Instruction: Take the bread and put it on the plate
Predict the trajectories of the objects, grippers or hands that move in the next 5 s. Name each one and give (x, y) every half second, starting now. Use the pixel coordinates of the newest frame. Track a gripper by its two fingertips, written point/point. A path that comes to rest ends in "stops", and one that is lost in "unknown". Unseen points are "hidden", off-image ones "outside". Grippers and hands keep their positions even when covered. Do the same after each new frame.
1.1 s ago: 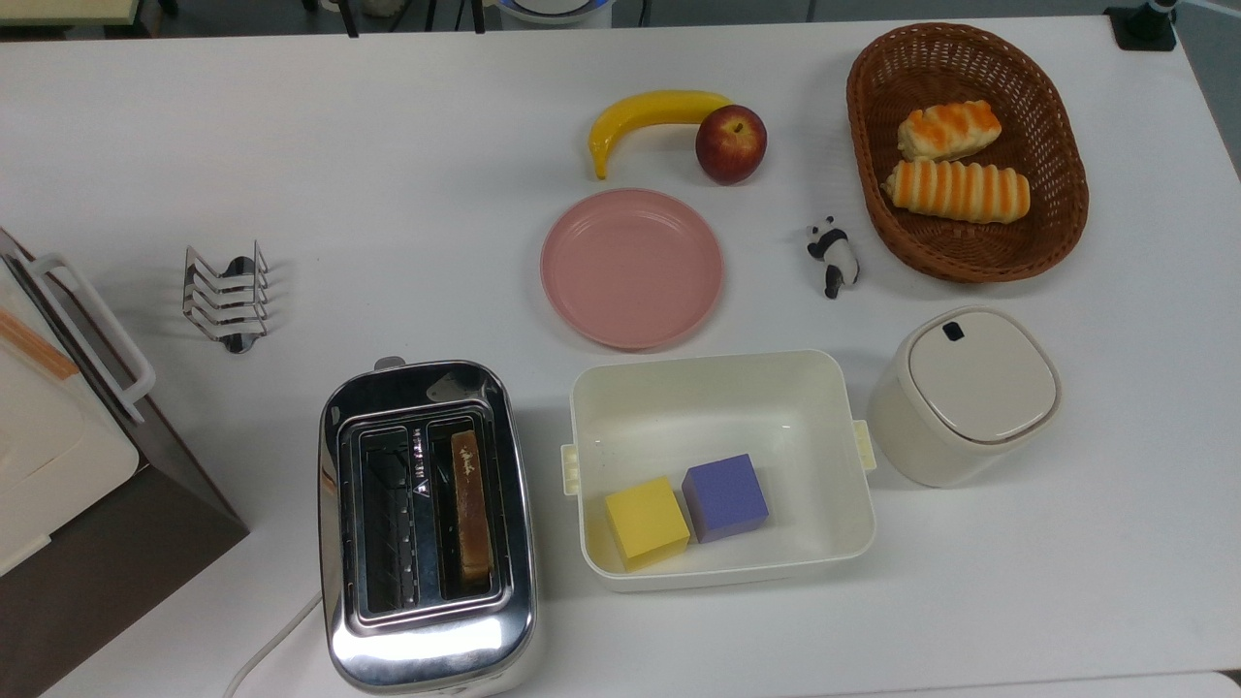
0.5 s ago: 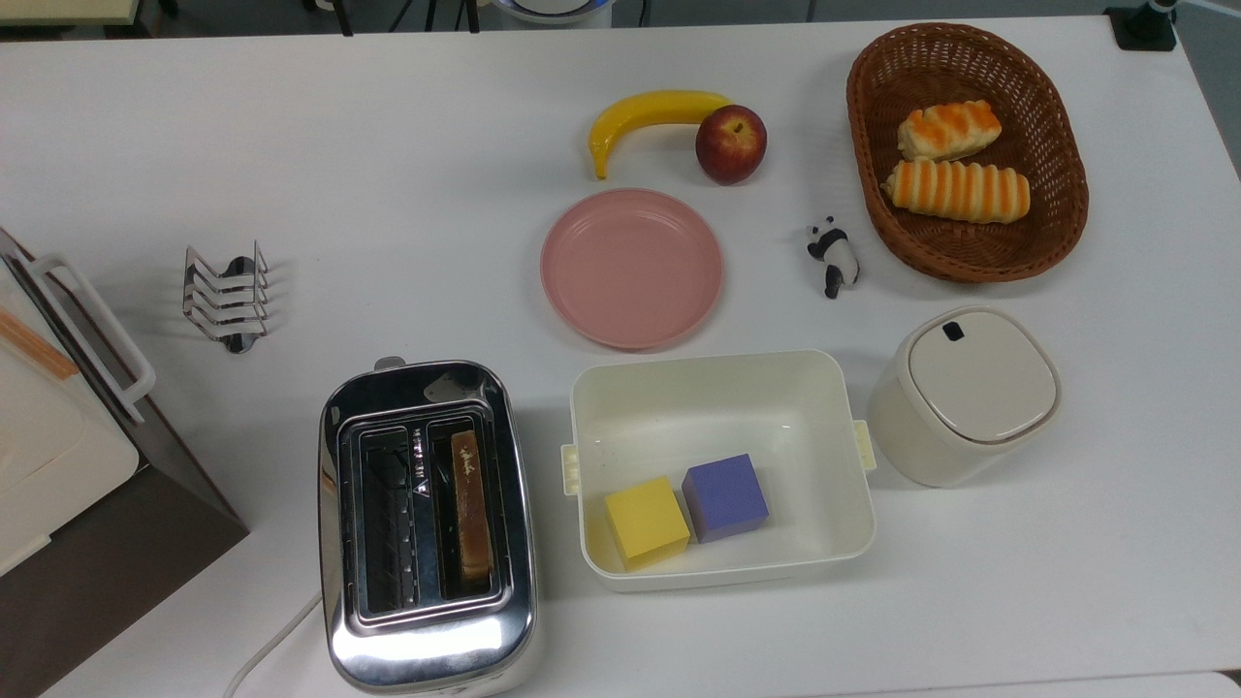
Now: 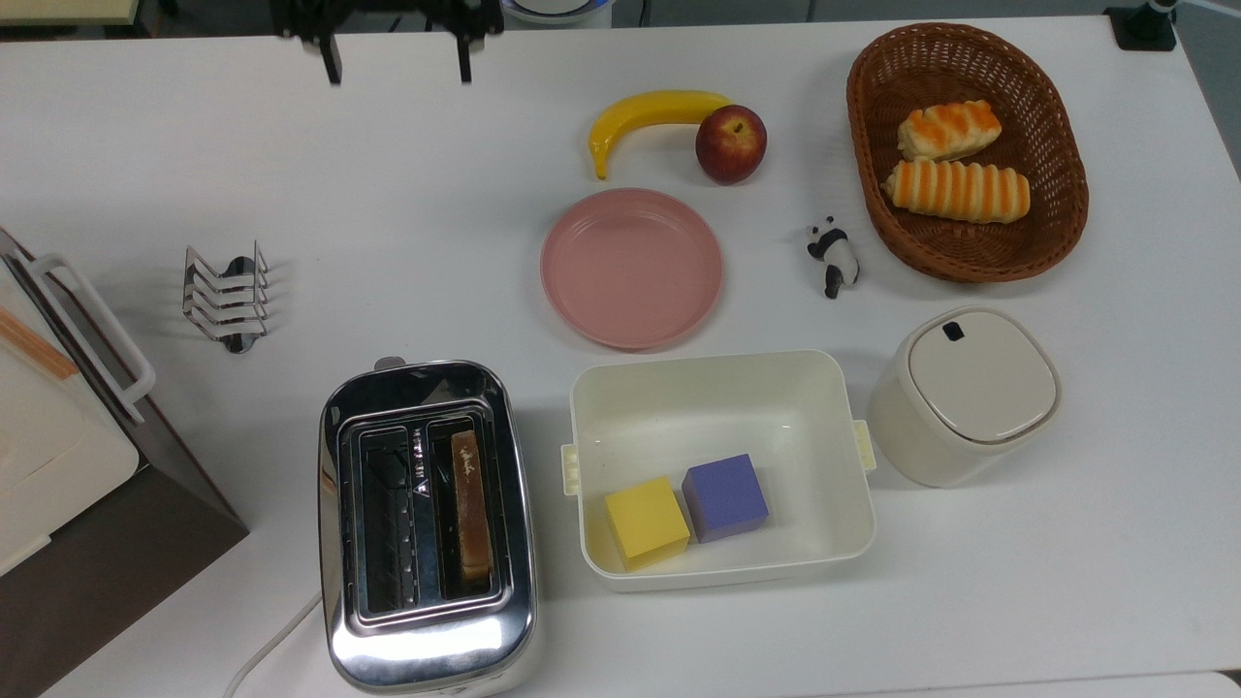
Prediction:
slice of brown bread: (471, 506) (471, 506) (471, 506) (472, 506) (470, 508) (457, 486) (460, 384) (537, 242) (621, 154) (658, 177) (659, 256)
gripper: (342, 80)/(460, 79) (331, 212)/(451, 211) (353, 334)/(468, 330) (425, 446)/(516, 441) (461, 464)/(476, 463) (441, 442)/(455, 442) (439, 300)/(453, 299) (529, 188)/(541, 185) (621, 120)/(629, 114) (666, 155)/(673, 149) (635, 176)/(689, 131)

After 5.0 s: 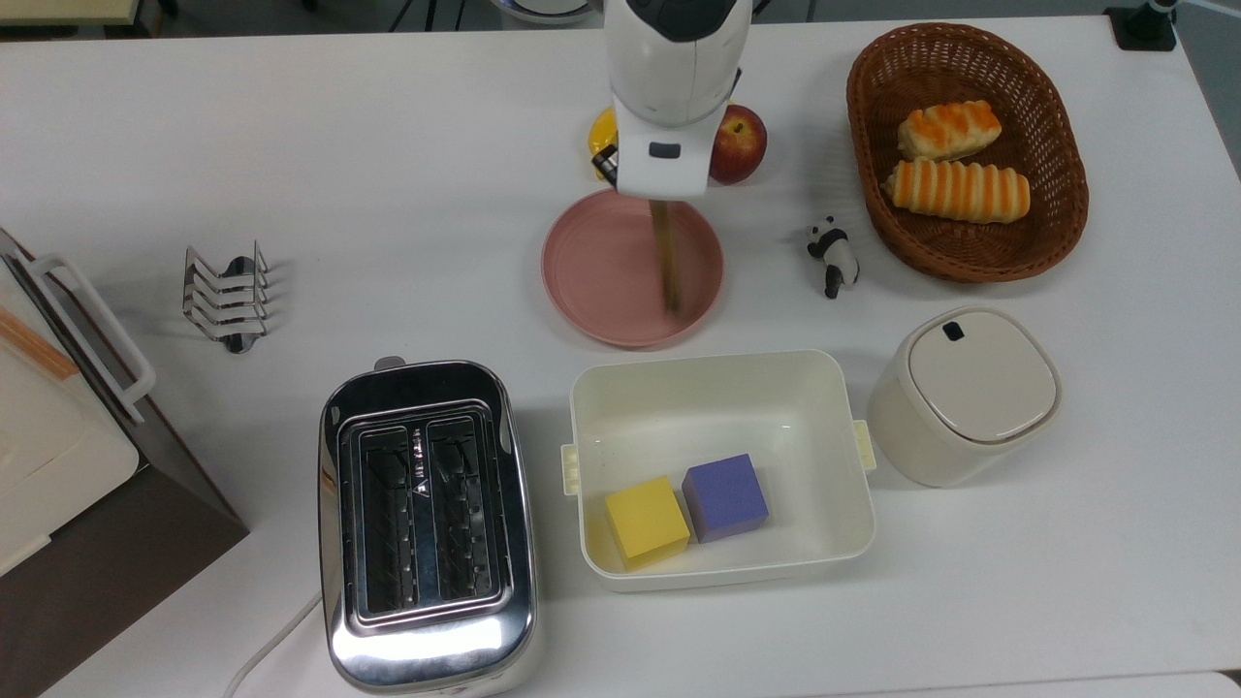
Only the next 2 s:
slice of brown bread: (665, 252) (617, 280) stops
gripper: (640, 174)/(690, 132) (558, 192)/(631, 141) (465, 166)/(557, 137) (407, 71)/(518, 80) unknown

